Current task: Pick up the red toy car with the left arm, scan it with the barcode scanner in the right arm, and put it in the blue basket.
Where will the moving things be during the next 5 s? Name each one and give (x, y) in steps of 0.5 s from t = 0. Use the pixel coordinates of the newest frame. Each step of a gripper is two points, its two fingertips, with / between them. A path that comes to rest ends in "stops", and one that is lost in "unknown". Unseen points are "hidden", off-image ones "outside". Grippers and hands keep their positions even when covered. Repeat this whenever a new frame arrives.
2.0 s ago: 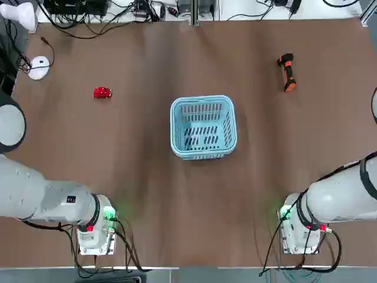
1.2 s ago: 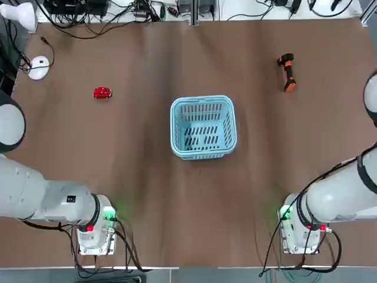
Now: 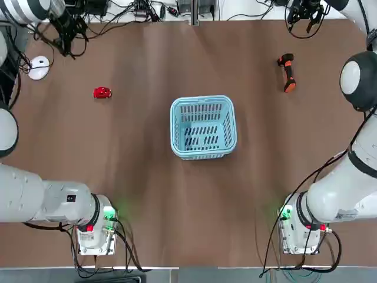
red toy car: (103, 93) (103, 93) (103, 93) (103, 93) (103, 93) (103, 93) (108, 86) (122, 68) (137, 54) (152, 44) (167, 42)
black and orange barcode scanner: (287, 72) (287, 72) (287, 72) (287, 72) (287, 72) (287, 72) (287, 72) (287, 72) (286, 72) (286, 71) (281, 65)
left gripper: (74, 58)/(87, 40) (84, 80)/(93, 62) (90, 94)/(95, 77) (92, 97)/(98, 80) (95, 100)/(101, 84) (97, 100)/(102, 87) (104, 90)/(107, 81) (118, 73)/(121, 63) (133, 58)/(136, 48) (147, 49)/(150, 38) (163, 47)/(165, 36)
right gripper: (290, 31)/(308, 32) (287, 37)/(304, 36) (285, 49)/(300, 47) (282, 62)/(297, 60) (281, 70)/(296, 67) (281, 75)/(295, 72) (282, 74)/(293, 72) (284, 75)/(292, 73) (285, 75)/(291, 73) (284, 74)/(291, 72) (279, 68)/(286, 67)

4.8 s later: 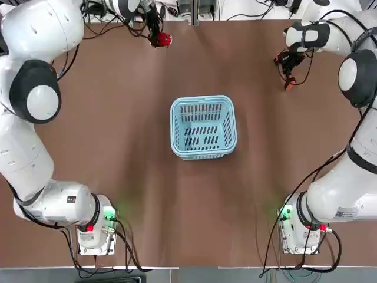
red toy car: (161, 40) (177, 45) (183, 47) (185, 48) (187, 49) (187, 50) (188, 50) (188, 49) (193, 63) (196, 89) (198, 114)
black and orange barcode scanner: (285, 70) (275, 58) (255, 53) (241, 52) (230, 52) (222, 55) (222, 56) (244, 47) (281, 33) (308, 21) (306, 33)
left gripper: (157, 45)/(158, 34) (172, 50)/(174, 39) (179, 52)/(180, 41) (182, 53)/(182, 42) (183, 54)/(184, 44) (184, 55)/(185, 44) (184, 55)/(185, 44) (185, 54)/(185, 43) (189, 67)/(190, 56) (193, 93)/(194, 83) (195, 119)/(196, 108)
right gripper: (283, 73)/(290, 71) (273, 59)/(280, 60) (253, 53)/(259, 55) (240, 51)/(246, 55) (231, 50)/(237, 56) (223, 52)/(228, 58) (223, 52)/(228, 58) (243, 44)/(249, 48) (279, 31)/(286, 33) (306, 20)/(313, 20) (302, 35)/(309, 35)

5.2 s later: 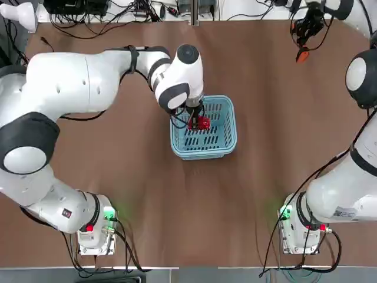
red toy car: (199, 123) (201, 125) (206, 132) (206, 133) (207, 137) (206, 139) stops
black and orange barcode scanner: (302, 41) (293, 56) (289, 64) stops
left gripper: (195, 129)/(197, 117) (197, 130)/(200, 120) (201, 136)/(204, 127) (202, 137)/(205, 128) (203, 140)/(206, 131) (202, 142)/(206, 133) (200, 144)/(210, 130) (199, 141)/(210, 128) (200, 130)/(209, 116) (180, 99)/(193, 84) (154, 63)/(173, 49)
right gripper: (298, 43)/(305, 44) (290, 60)/(296, 59) (286, 67)/(292, 66) (286, 68)/(292, 67) (286, 68)/(292, 67) (281, 67)/(295, 66) (289, 45)/(303, 45) (302, 22)/(321, 22) (315, 5)/(336, 5) (320, 3)/(343, 3) (323, 5)/(347, 5)

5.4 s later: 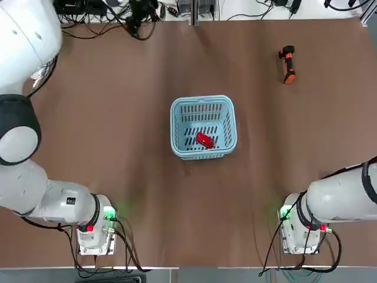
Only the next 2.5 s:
right gripper: (326, 6)/(350, 6) (320, 10)/(343, 9) (316, 13)/(338, 13) stops

